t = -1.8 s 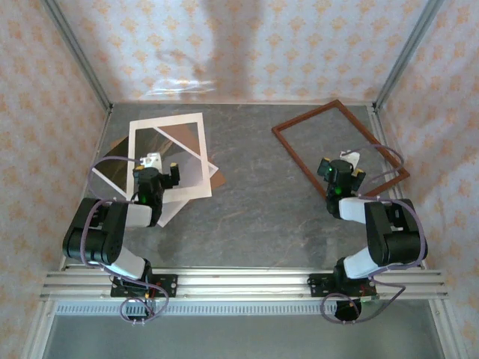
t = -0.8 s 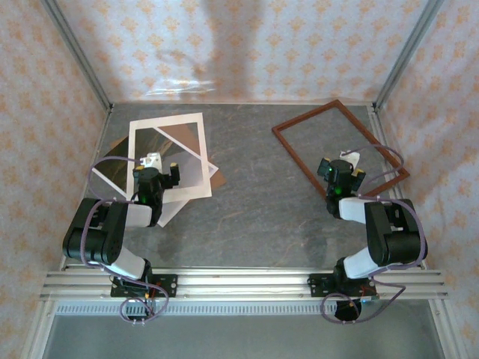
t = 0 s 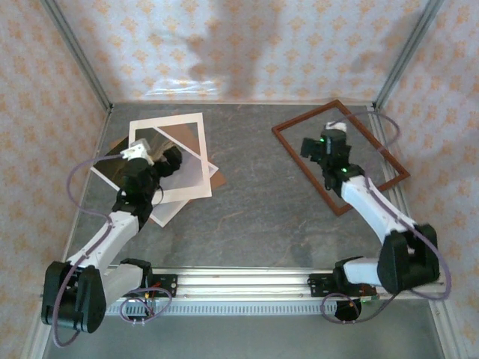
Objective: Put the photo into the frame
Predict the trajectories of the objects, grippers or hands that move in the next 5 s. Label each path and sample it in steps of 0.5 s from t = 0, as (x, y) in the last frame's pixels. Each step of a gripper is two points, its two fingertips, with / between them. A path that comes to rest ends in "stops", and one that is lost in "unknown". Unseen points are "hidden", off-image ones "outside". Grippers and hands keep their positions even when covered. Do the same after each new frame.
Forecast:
brown wooden picture frame: (338, 153) (338, 153) (338, 154) (329, 159) (307, 167) (292, 168) stops
robot's left gripper: (151, 156)/(173, 147) (194, 165)/(215, 161) (194, 166)/(215, 161) (191, 172)/(213, 168) (177, 187)/(200, 182) (171, 195)/(195, 190) (165, 196)/(191, 190) (140, 185)/(163, 171) (149, 173)/(169, 160) (174, 183)/(194, 173) (164, 177)/(186, 167)
robot's right gripper: (311, 142)/(338, 147) (301, 172)/(319, 170) (304, 176)/(315, 174) (299, 176)/(306, 175) (267, 177)/(272, 178) (248, 174)/(253, 175) (238, 166)/(257, 170) (227, 151)/(249, 153) (229, 160)/(251, 161) (233, 162)/(255, 164) (223, 158)/(244, 159)

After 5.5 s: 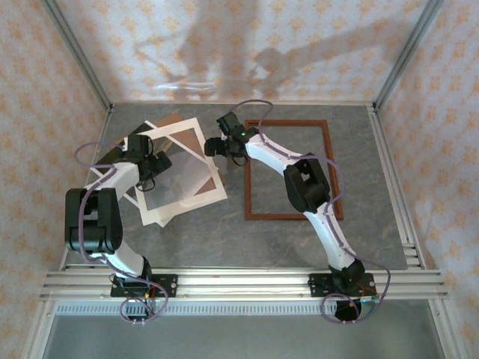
clear plastic sheet: (180, 158) (181, 158) (182, 158) (181, 158) (180, 158) (180, 158) (180, 157) (180, 157) (180, 157) (180, 156) (225, 151)
robot's left gripper: (143, 176)/(164, 163) (146, 180)/(167, 168) (150, 183)/(170, 171) (148, 183)/(168, 171) (148, 183)/(168, 171) (148, 183)/(168, 171) (148, 182)/(168, 170) (153, 182)/(172, 169) (154, 181)/(172, 169) (155, 180)/(173, 167) (167, 160)/(182, 146)
robot's right gripper: (209, 151)/(228, 151) (211, 156)/(229, 156) (210, 157)/(224, 159) (210, 158)/(222, 160) (213, 161)/(222, 163) (213, 161)/(219, 162) (219, 163)/(219, 163) (217, 163)/(217, 163) (213, 164)/(215, 164) (214, 164)/(214, 164) (252, 156)/(252, 156)

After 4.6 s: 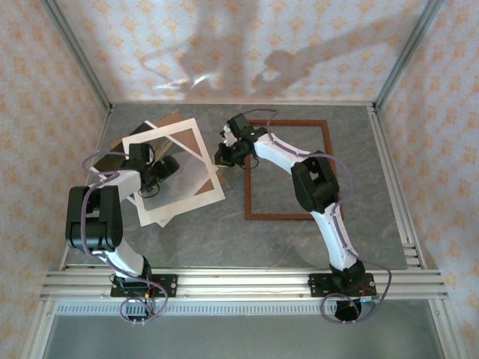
clear plastic sheet: (180, 156) (236, 150) (259, 156) (274, 160) (276, 162) (278, 163) (280, 164) (283, 165) stops
robot's left gripper: (157, 180)/(174, 166) (174, 161)/(189, 148) (201, 169)/(220, 159) (206, 166)/(226, 158) (205, 169)/(226, 162) (205, 172)/(227, 165) (205, 172)/(227, 166) (207, 174)/(228, 168) (208, 174)/(230, 169) (208, 174)/(230, 169) (217, 176)/(239, 173)
robot's right gripper: (215, 164)/(215, 164) (266, 156)/(266, 156) (301, 163)/(301, 163) (307, 165)/(307, 165) (307, 168)/(307, 168) (308, 169)/(308, 169) (312, 169)/(312, 169) (315, 169)/(315, 169) (317, 169)/(317, 169) stops

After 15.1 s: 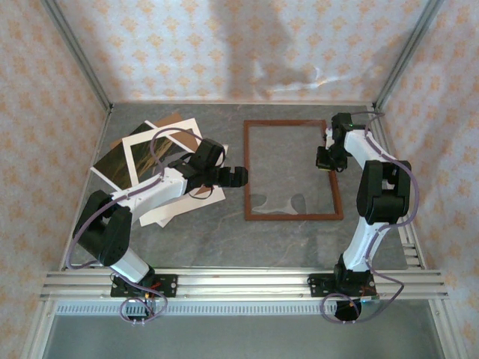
white mat border: (171, 169) (171, 169) (171, 169) (171, 169) (171, 169) (171, 169) (171, 169) (171, 169) (171, 169) (174, 168) (184, 165)
landscape photo: (154, 170) (154, 170) (154, 170) (154, 170) (154, 170) (154, 170) (154, 170) (154, 170) (154, 170) (157, 168) (165, 164)
robot's left gripper: (222, 178)/(245, 178) (222, 178)/(245, 178) (222, 178)/(245, 178) (222, 178)/(245, 178) (222, 178)/(245, 178) (220, 177)/(243, 178) (212, 173)/(237, 173) (146, 177)/(169, 164) (130, 189)/(149, 171) (136, 187)/(154, 170) (154, 187)/(173, 172)
robot's right gripper: (322, 168)/(322, 168) (322, 168)/(322, 168) (322, 169)/(322, 169) (320, 169)/(321, 169) (314, 172)/(323, 174) (314, 168)/(327, 171) (305, 174)/(323, 178) (220, 171)/(240, 169) (208, 167)/(226, 168) (210, 171)/(227, 171) (218, 180)/(233, 181)

